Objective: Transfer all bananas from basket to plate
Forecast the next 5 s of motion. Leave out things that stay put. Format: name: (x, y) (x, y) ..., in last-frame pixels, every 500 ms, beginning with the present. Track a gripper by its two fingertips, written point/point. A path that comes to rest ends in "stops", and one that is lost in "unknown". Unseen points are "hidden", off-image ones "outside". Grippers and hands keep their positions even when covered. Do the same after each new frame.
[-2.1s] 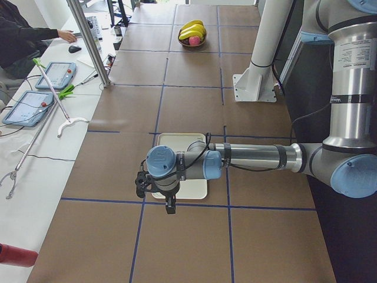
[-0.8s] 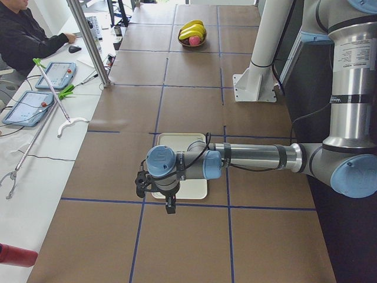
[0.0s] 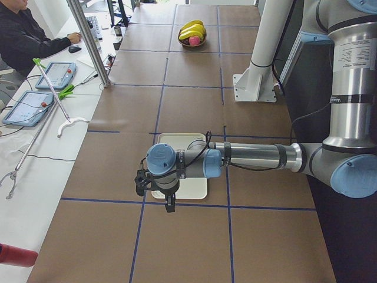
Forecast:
robot's left gripper: (173, 206)/(173, 184) (172, 205)/(172, 183) (171, 204)/(171, 182) (170, 204)/(171, 182) (170, 204)/(171, 182) (170, 203)/(171, 181) (170, 202)/(171, 180) (169, 200)/(170, 178) (169, 198)/(170, 176) (169, 197)/(170, 176) (168, 195)/(169, 173)
robot's right gripper: outside outside (185, 1)/outside (190, 9)/(189, 5) (195, 17)/(192, 13) (198, 20)/(194, 16) (199, 22)/(196, 17) (199, 23)/(196, 18) stops

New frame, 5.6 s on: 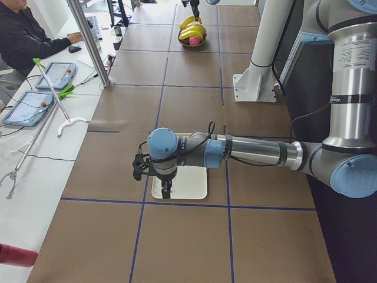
yellow banana: (190, 21) (183, 12) (179, 16) (178, 28) (178, 41) (188, 48) (195, 53) (197, 54) (198, 54) (198, 54) (191, 58)
robot's left gripper: (168, 193)/(169, 172) (166, 187)/(168, 166) (164, 158)/(165, 139) (165, 123)/(163, 105) (169, 89)/(164, 72) (178, 68)/(172, 52) (185, 62)/(179, 47) (189, 59)/(183, 45) (191, 58)/(185, 44) (189, 56)/(186, 48) (186, 55)/(184, 50)
robot's right gripper: (197, 20)/(196, 18) (192, 10)/(191, 8) (180, 12)/(181, 11) (179, 27)/(180, 27) (185, 43)/(186, 43) (195, 49)/(195, 50) (200, 51)/(199, 53) stops

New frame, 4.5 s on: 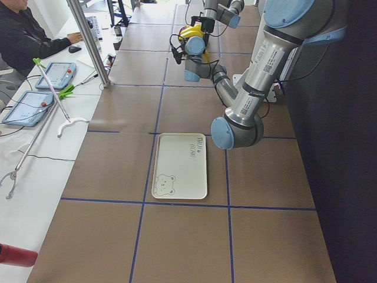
yellow banana: (198, 54) (192, 58) (185, 63) (184, 106) (183, 147) (181, 157) (180, 168) (179, 176) stops
robot's left gripper: (189, 56)/(186, 48) (186, 55)/(184, 50) (177, 65)/(175, 60) (171, 101)/(169, 96) (176, 149)/(175, 144) (177, 170)/(176, 164) (174, 174)/(172, 169) (171, 179)/(170, 174) (171, 182)/(168, 169) (168, 174)/(165, 158) (165, 152)/(161, 137)
robot's right gripper: (202, 53)/(201, 54) (202, 50)/(201, 53) (201, 46)/(200, 49) (194, 38)/(194, 39) (187, 36)/(188, 33) (185, 33)/(185, 29) (184, 31)/(184, 27) (184, 30)/(184, 27) (183, 30)/(184, 26) (185, 27)/(184, 22) (192, 22)/(191, 17)

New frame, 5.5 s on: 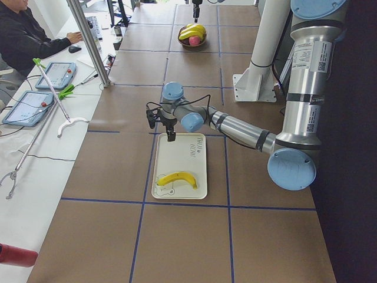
yellow banana: (194, 29) (194, 29) (194, 29) (194, 29) (194, 29) (194, 29) (194, 29) (193, 29) (191, 23) (190, 22) (194, 34)
robot's left gripper: (170, 140)/(165, 126) (171, 137)/(167, 123) (171, 137)/(167, 123) (171, 137)/(167, 123) (171, 137)/(167, 123) (171, 137)/(167, 123) (171, 136)/(167, 122) (171, 136)/(167, 122) (171, 136)/(167, 122) (171, 132)/(167, 118) (171, 109)/(166, 95)
robot's right gripper: (196, 22)/(195, 17) (196, 25)/(194, 20) (197, 27)/(195, 23) (196, 28)/(195, 24) (196, 29)/(194, 26) (195, 30)/(194, 27) (196, 30)/(194, 27) (195, 30)/(194, 28) (194, 25)/(193, 23) (191, 17)/(190, 15) (184, 25)/(184, 25)

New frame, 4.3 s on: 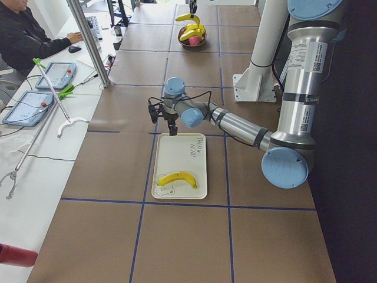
yellow banana: (189, 18) (193, 30) (197, 43) (200, 53) (202, 53) (203, 54) (204, 55) (203, 55) (200, 70) (195, 102) (190, 134)
robot's left gripper: (171, 135)/(167, 121) (171, 118)/(166, 104) (172, 88)/(166, 74) (183, 70)/(178, 54) (193, 63)/(189, 47) (197, 60)/(192, 46) (198, 58)/(195, 46) (197, 56)/(196, 51) (189, 63)/(187, 58) (174, 101)/(173, 96) (179, 146)/(178, 141)
robot's right gripper: (192, 18)/(191, 16) (185, 21)/(185, 20) (188, 39)/(189, 38) (201, 50)/(201, 50) (205, 51)/(205, 51) (206, 51)/(205, 51) (206, 51)/(205, 51) (207, 51)/(206, 51) (208, 45)/(206, 47) (202, 40)/(201, 41) (196, 39)/(196, 38)

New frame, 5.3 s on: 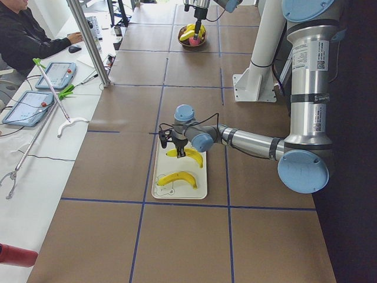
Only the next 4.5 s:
yellow banana: (187, 154) (185, 162) (184, 164) stops
robot's left gripper: (179, 157)/(178, 152) (177, 164)/(176, 159) (174, 167)/(173, 153) (174, 141)/(172, 128) (175, 120)/(171, 107) (179, 109)/(174, 97) (180, 106)/(176, 94) stops
robot's right gripper: (194, 39)/(195, 37) (193, 38)/(194, 36) (192, 38)/(193, 35) (196, 33)/(195, 29) (196, 25)/(195, 20) (197, 18)/(198, 14) (197, 21)/(200, 18) (197, 23)/(200, 21) (197, 26)/(200, 23) (198, 27)/(200, 25)

